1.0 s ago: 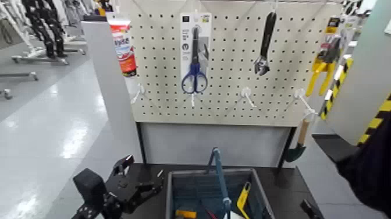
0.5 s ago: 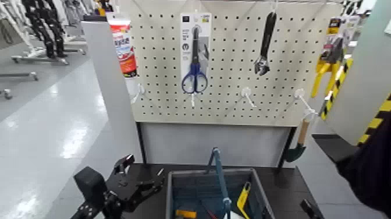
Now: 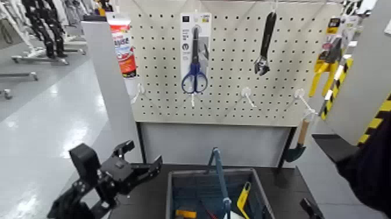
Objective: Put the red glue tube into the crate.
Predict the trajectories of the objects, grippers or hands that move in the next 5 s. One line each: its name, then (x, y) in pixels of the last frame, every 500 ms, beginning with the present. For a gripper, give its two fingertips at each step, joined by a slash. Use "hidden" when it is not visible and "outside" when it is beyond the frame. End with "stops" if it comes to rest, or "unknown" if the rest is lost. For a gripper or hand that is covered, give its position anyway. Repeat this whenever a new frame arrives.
red and white glue tube: (125, 53) (125, 53) (125, 53) (125, 53) (125, 53) (125, 53) (125, 53) (127, 53) (128, 51) (123, 35) (154, 55)
robot's left gripper: (133, 145)/(161, 160) (130, 120)/(155, 135) (119, 101)/(143, 114) (113, 77)/(136, 89) (113, 63)/(134, 74) (119, 55)/(136, 67) (122, 54)/(136, 66) (135, 56)/(140, 61) (136, 55)/(137, 56) (130, 36)/(131, 38) (152, 28)/(154, 29)
robot's right gripper: (265, 210)/(303, 203) (265, 209)/(303, 202) (264, 207)/(302, 200) (262, 205)/(300, 198) (261, 202)/(298, 194) (259, 199)/(296, 191) stops

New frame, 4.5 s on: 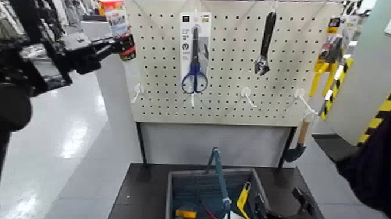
red and white glue tube: (123, 35) (154, 55) (185, 75) (208, 110) (216, 144) (215, 159) (207, 171) (200, 184) (198, 198) (197, 211) (197, 214)
robot's left gripper: (130, 36)/(131, 38) (152, 28)/(154, 29) (196, 68)/(197, 70) (218, 117)/(219, 118) (223, 151)/(224, 152) (222, 160)/(223, 161) (211, 173)/(212, 175) (203, 185)/(204, 186) (196, 185)/(202, 195) (195, 176)/(202, 189) (193, 170)/(201, 185)

